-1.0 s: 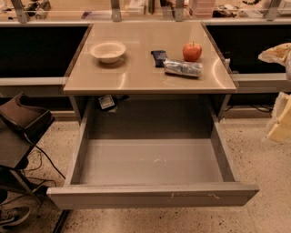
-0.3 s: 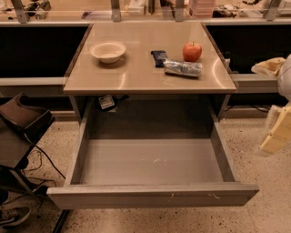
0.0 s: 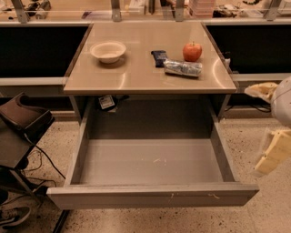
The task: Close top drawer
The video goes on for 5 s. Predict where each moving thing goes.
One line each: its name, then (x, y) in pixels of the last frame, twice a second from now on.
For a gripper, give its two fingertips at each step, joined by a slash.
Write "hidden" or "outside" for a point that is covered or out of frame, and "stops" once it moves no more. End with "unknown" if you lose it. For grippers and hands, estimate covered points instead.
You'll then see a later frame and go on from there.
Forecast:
gray top drawer: (152, 152) (152, 152) (152, 152) (152, 152) (152, 152) (152, 152) (152, 152) (152, 151) (151, 147) (152, 141) (151, 130)
robot gripper with yellow fingers: (245, 91)/(255, 174) (239, 105)/(250, 188) (238, 112)/(244, 196) (231, 133)/(235, 215) (223, 154)/(227, 231) (217, 171)/(223, 231) (210, 188)/(218, 231) (203, 198)/(212, 231) (195, 193)/(203, 231) (190, 185)/(198, 231) (187, 168)/(194, 229)

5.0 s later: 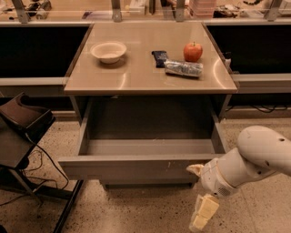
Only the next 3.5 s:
gray top drawer: (151, 130) (150, 125) (150, 118) (150, 109) (150, 105) (150, 103) (149, 98) (149, 95)
robot gripper with yellow fingers: (187, 168)/(194, 229) (186, 161)/(194, 215) (181, 151)/(191, 201) (177, 138)/(185, 184) (179, 134)/(186, 171) (185, 129)/(189, 161) (192, 117)/(190, 150) (196, 110)/(190, 143)

